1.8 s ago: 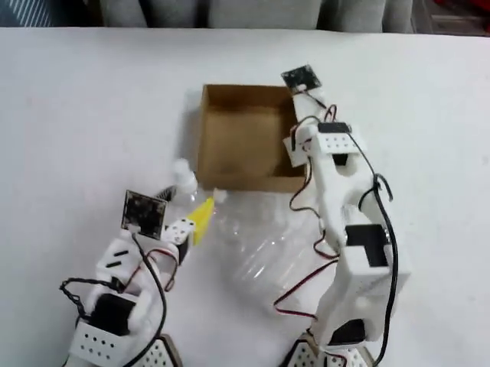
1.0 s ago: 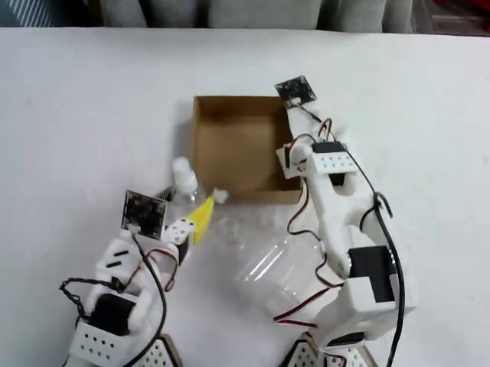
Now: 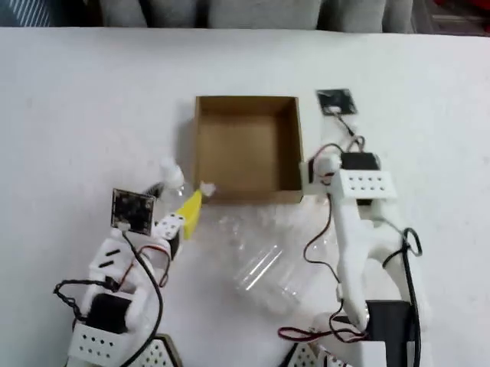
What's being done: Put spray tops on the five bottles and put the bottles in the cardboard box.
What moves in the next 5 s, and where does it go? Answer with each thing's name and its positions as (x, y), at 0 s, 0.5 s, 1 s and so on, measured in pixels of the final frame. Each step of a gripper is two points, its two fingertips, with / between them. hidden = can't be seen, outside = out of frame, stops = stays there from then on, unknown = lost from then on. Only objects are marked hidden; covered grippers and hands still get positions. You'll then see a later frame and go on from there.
clear bottle with spray top: (174, 193) (157, 167) (145, 120) (145, 62) (183, 31) (201, 48) (212, 66) (216, 84) (219, 98) stops
left gripper: (162, 183)/(201, 190) (139, 163)/(187, 161) (118, 121)/(179, 110) (113, 66)/(183, 53) (159, 30)/(215, 32) (183, 50)/(229, 53) (198, 68)/(237, 71) (203, 83)/(239, 87) (207, 92)/(241, 97) (207, 92)/(241, 97) (208, 96)/(256, 109)
right gripper: (325, 174)/(335, 174) (358, 198)/(367, 200) (373, 209)/(382, 211) (375, 210)/(384, 212) (373, 210)/(382, 213) stops

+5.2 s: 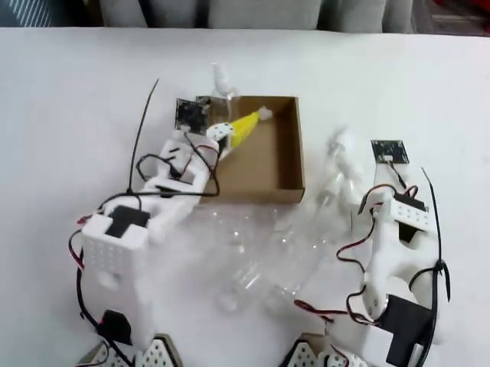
left gripper: (208, 98)/(263, 114) (206, 98)/(261, 113) (200, 105)/(254, 122) (184, 120)/(242, 138) (154, 147)/(217, 158) (124, 177)/(200, 193) (89, 206)/(107, 209) (92, 213)/(106, 215) (93, 214)/(108, 217) (90, 214)/(105, 217) (73, 214)/(90, 213)
right gripper: (370, 210)/(379, 213) (370, 210)/(379, 213) (370, 210)/(379, 213) (370, 210)/(379, 213) (370, 210)/(379, 213) (370, 210)/(379, 213) (370, 210)/(379, 213) (371, 217)/(381, 219) (322, 239)/(330, 236) (300, 247)/(308, 242) (261, 262)/(268, 256)

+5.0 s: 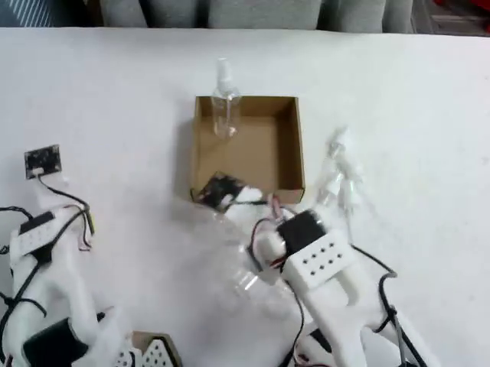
clear plastic bottle: (232, 239) hidden (217, 240) (197, 232) (177, 223) (165, 218) stops
left gripper: (73, 214)/(90, 213) (71, 215)/(87, 213) (71, 215)/(87, 213) (70, 217)/(86, 215) (68, 219)/(85, 217) (75, 217)/(93, 213) (100, 206)/(120, 196) (123, 201)/(153, 186) (130, 210)/(169, 190) (136, 219)/(176, 197) (139, 223)/(182, 199)
right gripper: (261, 262)/(268, 256) (234, 269)/(240, 262) (269, 265)/(276, 258) (267, 257)/(273, 251) (264, 250)/(271, 244) stops

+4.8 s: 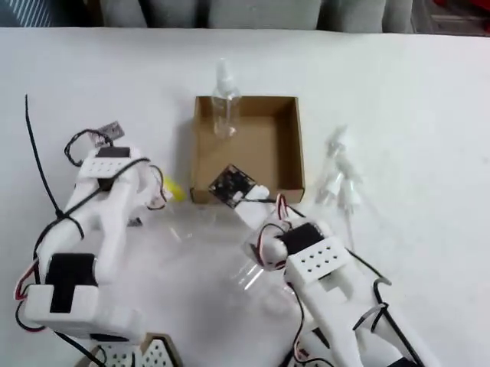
clear plastic bottle: (168, 217) (164, 219) (152, 222) (158, 226) (159, 225) (161, 225) (162, 224) (162, 225) (162, 226) (163, 226) (157, 224)
left gripper: (138, 224)/(184, 197) (142, 221)/(180, 203) (138, 213)/(171, 211) (137, 216)/(180, 208) (139, 215)/(181, 206) (140, 215)/(182, 204) (142, 215)/(183, 203) (144, 214)/(182, 204) (146, 214)/(182, 206) (147, 214)/(182, 208) (144, 210)/(180, 207)
right gripper: (263, 248)/(269, 242) (263, 248)/(269, 242) (263, 248)/(269, 242) (263, 248)/(269, 242) (263, 248)/(269, 242) (263, 248)/(269, 242) (263, 248)/(269, 242) (263, 248)/(269, 242) (263, 248)/(269, 242) (273, 242)/(281, 236) (344, 224)/(353, 223)

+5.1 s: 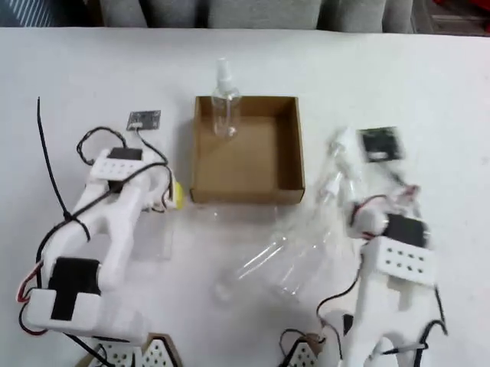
clear plastic bottle: (155, 224) (149, 222) (149, 222) (149, 222) (149, 222) (149, 222) (149, 222) (146, 222) stops
left gripper: (143, 209)/(179, 206) (136, 209)/(171, 204) (136, 209)/(171, 204) (136, 209)/(171, 204) (136, 209)/(171, 204) (136, 209)/(171, 204) (136, 209)/(171, 204) (133, 209)/(167, 204) stops
right gripper: (361, 220)/(371, 220) (389, 199)/(400, 202) (361, 162)/(378, 165) (336, 136)/(360, 140) (330, 133)/(358, 139) (330, 136)/(357, 142) (332, 139)/(352, 144) (349, 135)/(364, 140) (365, 134)/(380, 140) (361, 156)/(377, 160) (330, 188)/(347, 189)

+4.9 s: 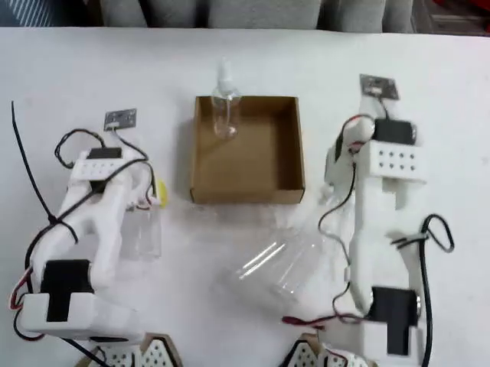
clear plastic bottle: (143, 222) (141, 222) (141, 224) (139, 226) (137, 206) (136, 187) (152, 150) (157, 165) (159, 167) (166, 170) (173, 173)
white spray top: hidden hidden hidden hidden hidden (318, 187) (308, 190) (296, 152) (222, 98) (185, 75) (178, 73)
left gripper: (129, 209)/(164, 205) (126, 209)/(161, 204) (126, 212)/(161, 206) (124, 209)/(158, 206) (122, 186)/(159, 182) (119, 162)/(160, 158) (138, 129)/(185, 135) (142, 147)/(189, 150) (145, 149)/(189, 156) (153, 152)/(195, 163) (161, 154)/(201, 167)
right gripper: (333, 185)/(350, 186) (320, 200)/(337, 200) (315, 205)/(332, 204) (313, 205)/(330, 204) (312, 195)/(329, 194) (310, 186)/(328, 183) (295, 179)/(315, 177) (284, 140)/(305, 141) (204, 88)/(232, 77) (163, 65)/(193, 48) (154, 62)/(184, 44)

